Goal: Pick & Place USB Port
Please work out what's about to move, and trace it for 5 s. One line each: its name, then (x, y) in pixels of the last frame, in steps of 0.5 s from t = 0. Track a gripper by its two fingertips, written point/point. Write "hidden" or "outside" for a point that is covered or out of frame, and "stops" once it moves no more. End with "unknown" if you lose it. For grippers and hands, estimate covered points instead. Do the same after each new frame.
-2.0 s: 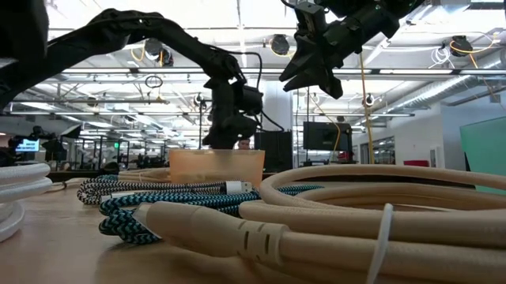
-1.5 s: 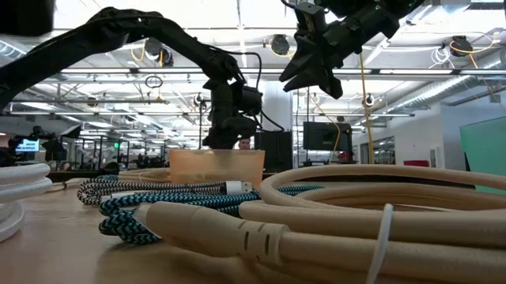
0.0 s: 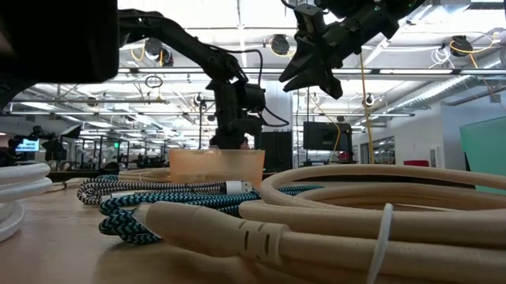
robot's left gripper: (233, 169)/(233, 169) (230, 165)/(230, 165) (245, 141)/(245, 141) (257, 139)/(257, 139) (252, 155)/(252, 155) (256, 159)/(256, 159) (250, 159)/(250, 159) (249, 172)/(249, 172) (251, 154)/(251, 154) (243, 99)/(243, 99) (230, 43)/(230, 43)
robot's right gripper: (285, 81)/(289, 88) (285, 81)/(289, 88) (285, 80)/(288, 88) (285, 80)/(288, 87) (284, 80)/(288, 87) (285, 80)/(288, 88) (285, 81)/(289, 88) (285, 82)/(289, 89) (285, 81)/(289, 88) (286, 78)/(289, 86) (301, 45)/(302, 55)

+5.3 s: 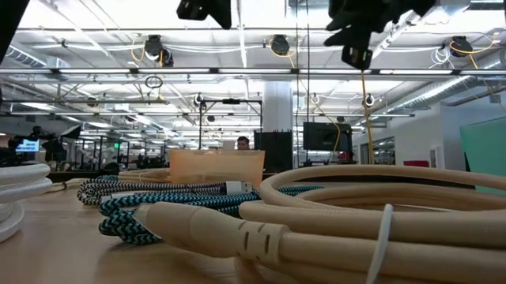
robot's left gripper: (226, 27)/(226, 27) (194, 51)/(195, 51) (156, 110)/(171, 102) (129, 159)/(146, 151) (131, 187)/(145, 182) (192, 158)/(193, 157) outside outside outside outside outside
robot's right gripper: (329, 30)/(329, 40) (364, 16)/(363, 28) (381, 30)/(380, 41) (381, 30)/(380, 41) (379, 33)/(378, 43) (366, 30)/(366, 40) outside outside outside stops

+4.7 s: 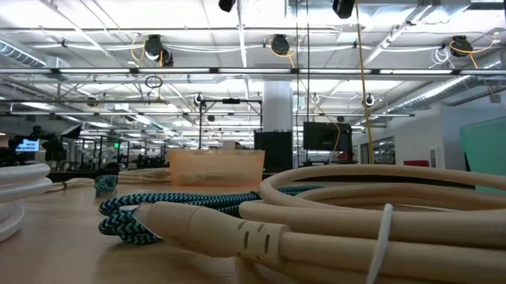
robot's left gripper: outside outside outside outside outside outside outside outside outside outside (129, 59)/(130, 56)
robot's right gripper: outside outside outside outside outside outside outside outside outside (418, 30)/(413, 45) (321, 45)/(326, 56)

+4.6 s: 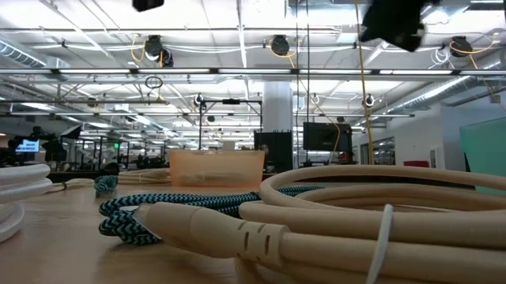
coiled beige cable: (147, 176) (147, 176) (147, 176) (147, 176) (147, 176) (146, 176) (134, 173) (123, 136) (151, 72) (204, 30) (236, 5)
robot's left gripper: outside (117, 85)/(118, 84) (57, 162)/(63, 163) (110, 147)/(122, 147) (114, 155)/(126, 154) (111, 173)/(123, 173) (116, 186)/(120, 186) (90, 145)/(93, 146) (145, 61)/(147, 59) (208, 27)/(210, 25) (229, 15)/(231, 13)
robot's right gripper: (364, 28)/(364, 40) (319, 43)/(324, 54) (318, 42)/(323, 53) (317, 43)/(323, 54) (314, 41)/(320, 52) (312, 37)/(318, 48) (312, 37)/(317, 48) (311, 36)/(317, 47) outside/(288, 2) outside outside

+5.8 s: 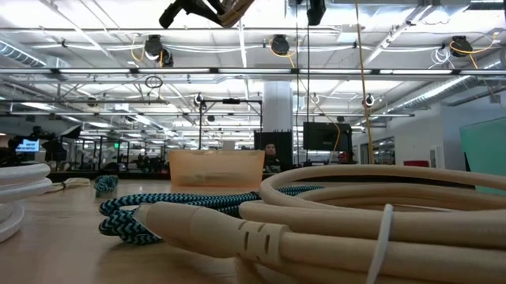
coiled beige cable: (236, 7) (236, 6) hidden hidden hidden hidden hidden hidden (250, 14) (248, 19) (247, 25)
robot's left gripper: (227, 22)/(229, 20) (229, 17)/(231, 14) outside outside outside outside outside outside outside (249, 3)/(249, 3) (238, 6)/(238, 7)
robot's right gripper: outside outside outside outside outside outside outside outside outside outside (271, 3)/(272, 6)

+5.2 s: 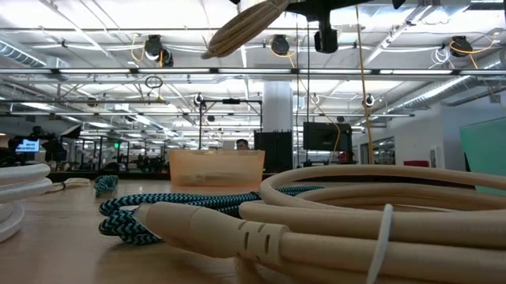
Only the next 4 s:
coiled beige cable: (246, 27) (244, 22) (240, 18) (240, 17) (242, 19) (244, 25) (244, 25) (234, 30) (225, 67)
robot's left gripper: (238, 2)/(238, 2) (238, 10)/(238, 10) (242, 22)/(242, 23) (247, 34)/(247, 35) (241, 30)/(240, 31) (238, 30)/(238, 32) (239, 27)/(239, 28) (227, 32)/(227, 32) (213, 73)/(214, 73)
robot's right gripper: (272, 6)/(272, 9) (271, 3)/(271, 6) outside/(270, 1) outside/(270, 1) (270, 4)/(271, 7) (270, 9)/(271, 12) (270, 9)/(271, 11) outside/(271, 8) outside

